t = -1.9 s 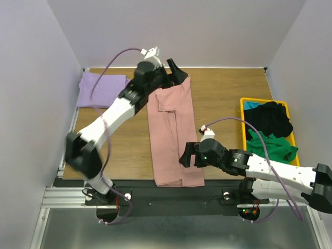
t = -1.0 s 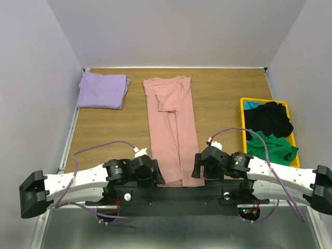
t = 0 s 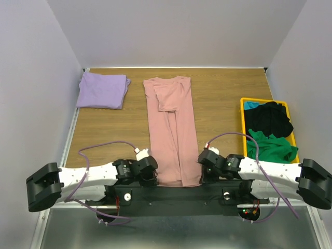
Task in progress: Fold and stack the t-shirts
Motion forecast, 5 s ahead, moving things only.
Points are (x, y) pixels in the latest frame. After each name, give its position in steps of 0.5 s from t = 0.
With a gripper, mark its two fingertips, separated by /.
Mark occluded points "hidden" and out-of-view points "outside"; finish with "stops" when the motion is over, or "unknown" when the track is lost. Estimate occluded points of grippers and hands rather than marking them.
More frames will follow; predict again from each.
pink t-shirt: (173, 132) (172, 126) (171, 116) (170, 112) (170, 112) (170, 112) (170, 112) (170, 112) (170, 112) (172, 114) (176, 125)
robot's left gripper: (158, 182)/(158, 182) (161, 167)/(161, 167) (156, 135)/(156, 135) (153, 120)/(153, 120) (145, 117)/(159, 110) (134, 139)/(148, 131) (131, 140)/(145, 132) (136, 144)/(150, 136) (146, 143)/(155, 139) (154, 144)/(154, 144) (164, 157)/(164, 157)
robot's right gripper: (201, 182)/(201, 182) (190, 160)/(190, 160) (194, 127)/(194, 127) (193, 112)/(193, 112) (182, 106)/(194, 109) (167, 119)/(181, 119) (163, 107)/(177, 108) (178, 114)/(193, 116) (193, 136)/(203, 139) (196, 142)/(196, 142) (206, 149)/(206, 149)

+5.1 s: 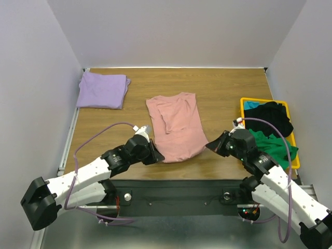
pink t-shirt: (177, 128) (175, 115) (178, 112) (177, 109) (175, 110) (175, 110) (175, 110) (172, 114) (166, 111) (144, 99) (120, 82)
robot's left gripper: (163, 157)/(163, 157) (161, 128)/(161, 128) (156, 110)/(156, 110) (155, 100)/(155, 100) (144, 103)/(154, 96) (143, 114)/(156, 106) (147, 118)/(160, 111) (151, 114)/(156, 112) (150, 109)/(150, 109) (128, 88)/(129, 88) (106, 65)/(106, 65)
robot's right gripper: (206, 145)/(206, 145) (206, 112)/(206, 112) (200, 90)/(200, 90) (197, 84)/(197, 84) (187, 84)/(193, 86) (184, 98)/(199, 100) (183, 113)/(197, 115) (185, 126)/(200, 129) (210, 120)/(225, 126) (213, 121)/(228, 128) (213, 123)/(229, 130)

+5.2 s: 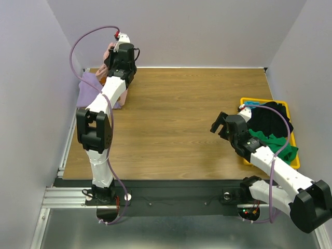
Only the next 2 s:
pink t-shirt: (113, 77) (110, 84) (106, 90) stops
robot's left gripper: (105, 62)/(105, 62) (100, 65)/(100, 65) (78, 74)/(93, 71) (91, 75)/(107, 66) (137, 128)/(154, 123)

